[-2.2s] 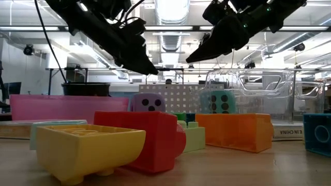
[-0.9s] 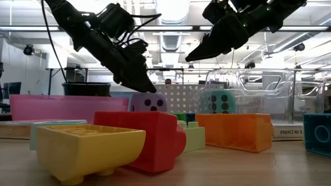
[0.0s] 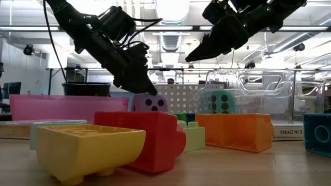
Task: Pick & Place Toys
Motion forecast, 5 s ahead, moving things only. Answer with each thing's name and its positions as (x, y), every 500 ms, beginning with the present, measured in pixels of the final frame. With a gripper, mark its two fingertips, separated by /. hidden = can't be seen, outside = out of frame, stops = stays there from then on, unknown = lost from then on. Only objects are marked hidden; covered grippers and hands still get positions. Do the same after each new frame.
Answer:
purple plush die: (149, 108) (148, 108) (148, 108) (149, 105) (149, 102) (158, 86) (190, 77) (227, 71) (246, 85) (248, 106) (247, 107)
robot's left gripper: (146, 98)/(156, 97) (142, 103)/(150, 102) (142, 105)/(148, 104) (144, 106)/(150, 104) (146, 94)/(151, 92) (152, 79)/(158, 73) (176, 36)/(183, 22) (219, 51)/(233, 42) (232, 58)/(248, 51) (231, 45)/(244, 34) (183, 53)/(188, 48)
robot's right gripper: (189, 57)/(186, 61) (189, 57)/(186, 61) (189, 57)/(186, 61) (188, 57)/(186, 61) (188, 56)/(185, 60) (197, 47)/(193, 53) (227, 27)/(218, 38) (226, 28)/(219, 38) (238, 55)/(231, 64) (238, 44)/(230, 57) (235, 47)/(226, 59)

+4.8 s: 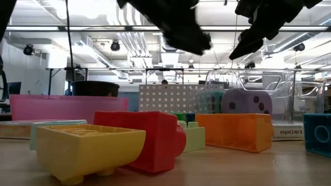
robot's left gripper: (203, 54)/(210, 48) (160, 58)/(164, 49) (143, 52)/(147, 33) (142, 58)/(147, 39) (144, 42)/(149, 21) (138, 38)/(143, 19) (97, 94)/(106, 89) (93, 97)/(102, 92) (76, 104)/(87, 100) (41, 125)/(66, 119) (46, 134)/(73, 123)
robot's right gripper: (239, 47)/(230, 59) (224, 36)/(213, 54) (196, 44)/(190, 60) (181, 59)/(179, 72) (185, 51)/(179, 63) (212, 28)/(200, 43) (219, 21)/(206, 38) stops

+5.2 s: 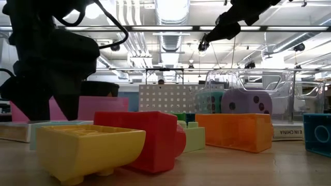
card box with tan side: (42, 131) (45, 132) (48, 133) (50, 134) (50, 134) (50, 134) (51, 134) (59, 120) (77, 86) (101, 73) (95, 111)
robot's left gripper: (46, 134)/(72, 123) (49, 134)/(76, 118) (68, 110)/(96, 85) (66, 106)/(91, 99) (61, 120)/(85, 120) (56, 136)/(79, 143) (58, 136)/(76, 142) (66, 128)/(83, 132) (76, 91)/(92, 92) (98, 75)/(112, 76) (88, 111)/(104, 113)

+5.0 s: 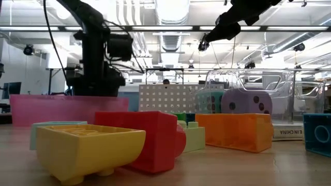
robot's left gripper: (88, 111)/(104, 113) (91, 114)/(104, 117) (92, 113)/(105, 116) (94, 113)/(105, 117) (93, 114)/(107, 116) (94, 113)/(108, 116) (95, 114)/(112, 115) (93, 114)/(112, 115) (94, 114)/(113, 115) (104, 109)/(123, 109) (122, 70)/(138, 60)

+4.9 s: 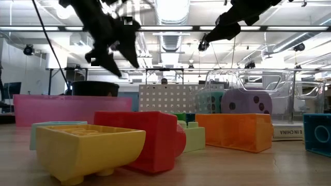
purple plush die: (247, 107) (247, 107) (247, 107) (247, 107) (247, 107) (247, 107) (247, 107) (246, 107) (245, 107) (240, 107) (240, 107)
white printed card box: (280, 131) (280, 131) (280, 131) (280, 131) (280, 131) (280, 131) (280, 131) (279, 130) (279, 130) (268, 130) (260, 130)
clear plastic bin: (245, 98) (245, 98) (245, 98) (245, 98) (245, 98) (245, 98) (245, 98) (244, 98) (243, 98) (238, 99) (237, 99)
robot's left gripper: (122, 77)/(138, 69) (120, 65)/(134, 52) (120, 65)/(134, 53) (121, 65)/(134, 53) (121, 65)/(133, 54) (124, 63)/(136, 53) (143, 48)/(154, 36) stops
robot's right gripper: (220, 23)/(207, 40) (220, 23)/(207, 40) (220, 23)/(207, 40) (215, 17)/(203, 35) outside/(212, 26) (281, 44)/(288, 65) (266, 121)/(293, 114) (264, 135)/(298, 124) (257, 138)/(287, 126) (242, 135)/(274, 126) (229, 134)/(264, 128)

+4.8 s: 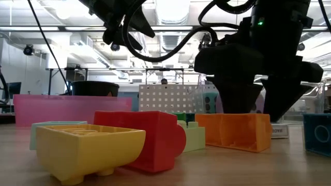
white printed card box: (261, 130) (259, 130) (255, 130) hidden (187, 92) (169, 66) (167, 69) (166, 69) (164, 67) (162, 65) (155, 60)
orange toy block: (234, 132) (234, 132) (234, 132) (231, 133) (227, 134) stops
robot's left gripper: (143, 49)/(154, 37) (143, 49)/(154, 37) (143, 49)/(154, 36) (142, 48)/(152, 38) (138, 47)/(148, 36) (133, 58)/(144, 47) (132, 53)/(143, 42) (133, 53)/(146, 41) (137, 57)/(147, 45) (146, 59)/(151, 46) (148, 57)/(152, 49)
robot's right gripper: (232, 134)/(266, 128) (236, 143)/(270, 136) (237, 146)/(262, 140) (219, 138)/(240, 132) (177, 94)/(197, 92) (163, 73)/(180, 66) (161, 77)/(177, 68) (161, 76)/(176, 66) (161, 76)/(175, 65) (157, 73)/(173, 63) (144, 64)/(163, 54)

